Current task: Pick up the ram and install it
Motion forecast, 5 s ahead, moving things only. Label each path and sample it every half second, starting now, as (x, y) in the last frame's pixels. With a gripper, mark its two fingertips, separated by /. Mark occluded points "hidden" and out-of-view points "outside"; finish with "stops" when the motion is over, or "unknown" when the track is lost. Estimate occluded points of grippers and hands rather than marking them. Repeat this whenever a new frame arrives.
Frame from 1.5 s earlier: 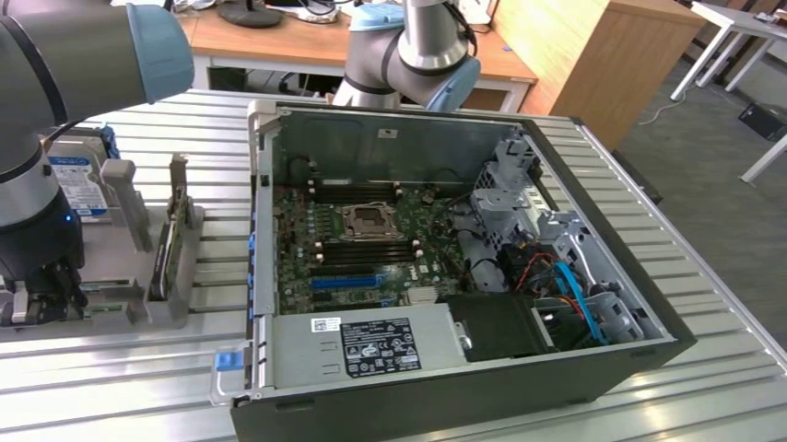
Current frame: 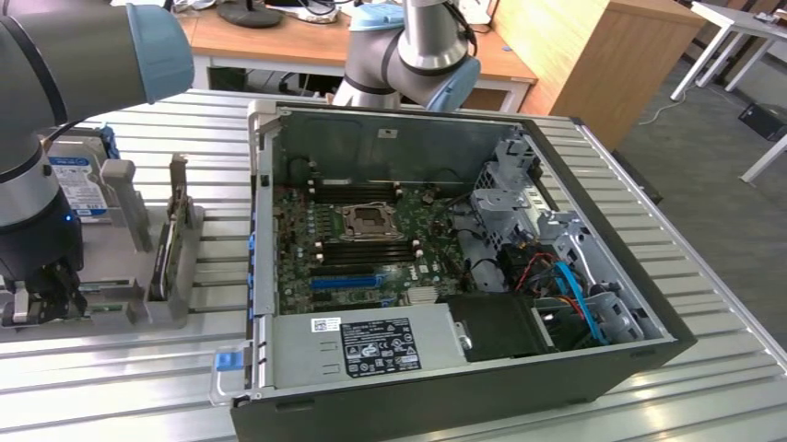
green RAM stick: (57, 314) (57, 314) (57, 314) (57, 314) (56, 312) (53, 309) (51, 306) (48, 303) (45, 299) (41, 295) (36, 289)
black robot gripper: (73, 317)/(75, 307) (73, 316)/(74, 308) (73, 315)/(74, 309) (73, 314)/(74, 309) (72, 312)/(73, 307) (70, 309)/(72, 304) (68, 306)/(70, 301) (66, 303)/(67, 298) (63, 299)/(65, 295) (60, 295)/(62, 290) (56, 289)/(57, 284)

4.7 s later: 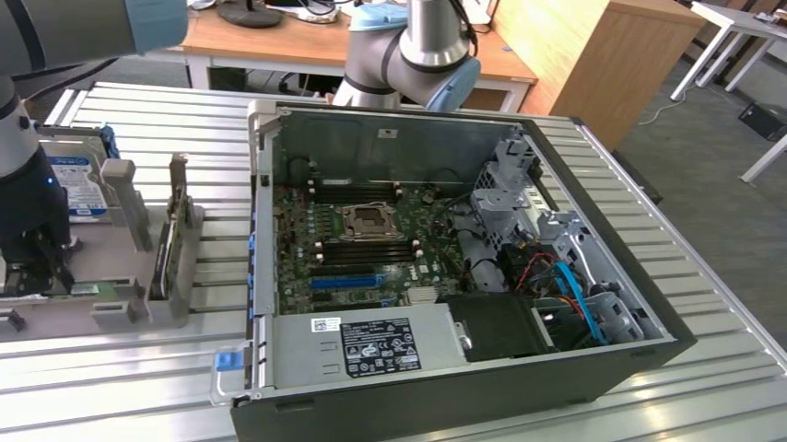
green RAM stick: (39, 293) (34, 287) (28, 280) (22, 273) (15, 263) (9, 253) (6, 244) (4, 235) (2, 226) (0, 217) (0, 208)
black robot gripper: (59, 293)/(60, 289) (54, 286)/(55, 281) (49, 279)/(50, 274) (44, 272)/(45, 267) (38, 262)/(39, 258) (31, 253)/(32, 248) (25, 244)/(26, 239) (19, 235)/(20, 230) (13, 226)/(14, 221) (7, 217)/(9, 212) outside

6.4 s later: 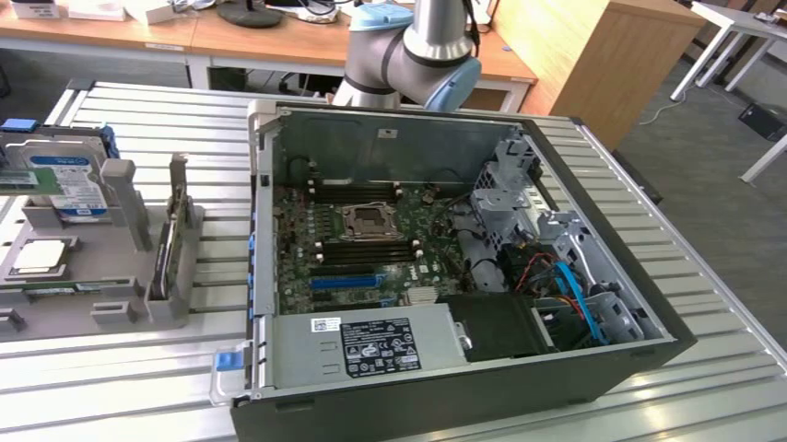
green RAM stick: (0, 180) (0, 173) (0, 168) (0, 168) (0, 168) (0, 168) (2, 168) (13, 169) (24, 169) (37, 169) (52, 169)
black robot gripper: outside outside outside outside outside outside (24, 168)/(26, 163) (38, 169)/(41, 164) (53, 169)/(55, 164) (68, 169)/(70, 165) (83, 169)/(85, 165)

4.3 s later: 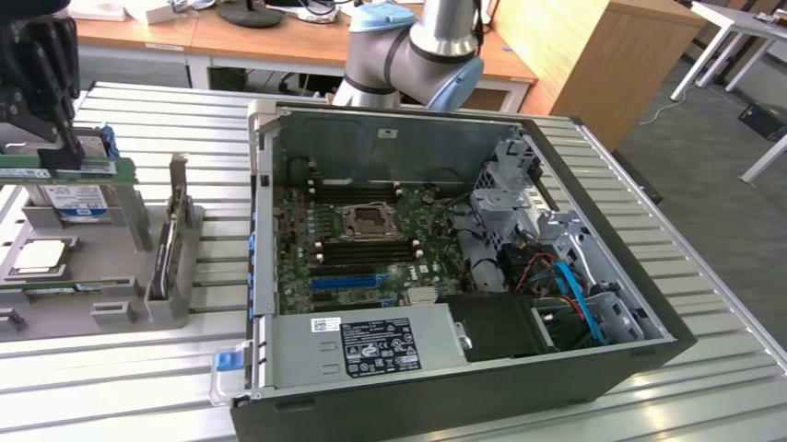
green RAM stick: (31, 169) (46, 169) (60, 169) (73, 169) (86, 170) (100, 171) (116, 171) (137, 171) (157, 172) (175, 172) (193, 172)
black robot gripper: (61, 169)/(64, 165) (77, 169)/(79, 165) (91, 169)/(93, 165) (103, 169)/(106, 165) (117, 170)/(120, 165) (132, 171)/(135, 166) (148, 171)/(150, 166) (168, 171)/(170, 166) (188, 171)/(189, 166) (206, 172)/(207, 167) (223, 172)/(224, 167)

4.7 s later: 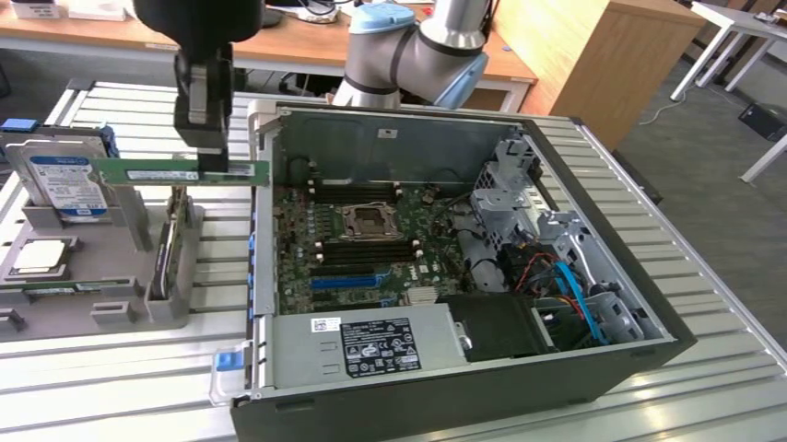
green RAM stick: (182, 172) (200, 172) (217, 173) (235, 173) (259, 173) (286, 173) (305, 174) (323, 174) (341, 175) (356, 175) (365, 175)
black robot gripper: (213, 172)/(214, 167) (230, 172)/(231, 167) (247, 173)/(248, 168) (265, 173)/(265, 168) (288, 173)/(288, 168) (314, 173)/(314, 168) (333, 173)/(333, 168) (351, 174)/(351, 169) (369, 174)/(369, 169) (385, 174)/(385, 169) (394, 173)/(393, 169)

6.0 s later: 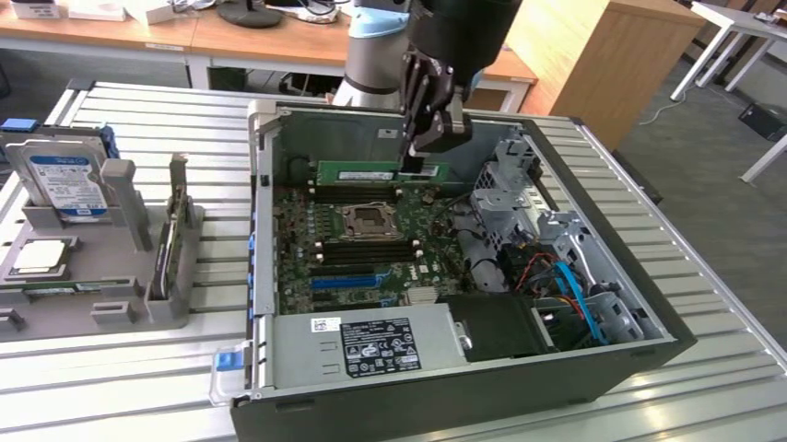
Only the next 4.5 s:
green RAM stick: (382, 173) (379, 164) (376, 155) (373, 149) (371, 145) (371, 145) (370, 146) (370, 148) (372, 149) (379, 149)
black robot gripper: (411, 172)/(409, 167) (407, 163)/(406, 158) (403, 154)/(402, 149) (400, 148)/(399, 143) (398, 144)/(397, 139) (398, 144)/(396, 139) (397, 145)/(396, 140) (397, 147)/(396, 142) (399, 147)/(397, 143) (406, 148)/(405, 143)

